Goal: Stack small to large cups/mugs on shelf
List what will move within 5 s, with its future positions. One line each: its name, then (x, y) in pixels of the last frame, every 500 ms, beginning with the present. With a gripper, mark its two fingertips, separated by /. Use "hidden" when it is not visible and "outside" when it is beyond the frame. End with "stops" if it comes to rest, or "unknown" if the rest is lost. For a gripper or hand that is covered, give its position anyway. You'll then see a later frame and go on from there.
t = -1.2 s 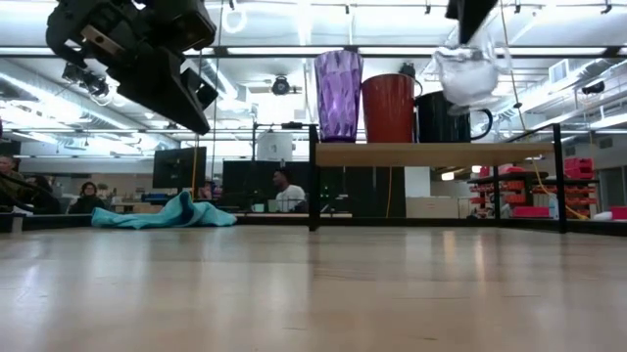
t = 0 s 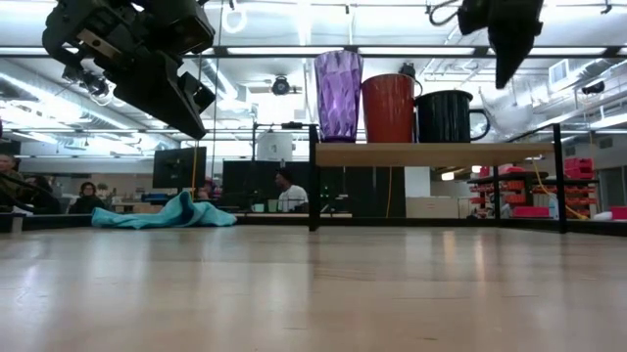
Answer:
robot's left gripper: (202, 135)/(200, 134) (202, 135)/(199, 134) (201, 136)/(199, 135) (200, 135)/(199, 135) (207, 105)/(206, 104) (222, 119)/(222, 119) (213, 120)/(213, 120) (191, 127)/(191, 127) (177, 96)/(177, 96) (171, 90)/(170, 86) (171, 90)/(170, 87)
robot's right gripper: (499, 89)/(499, 89) (500, 101)/(500, 101) (499, 103)/(500, 103) (504, 101)/(506, 101) (473, 59)/(476, 64) (462, 54)/(457, 67) (475, 44)/(466, 59) (488, 73)/(481, 80) (486, 87)/(484, 90) stops

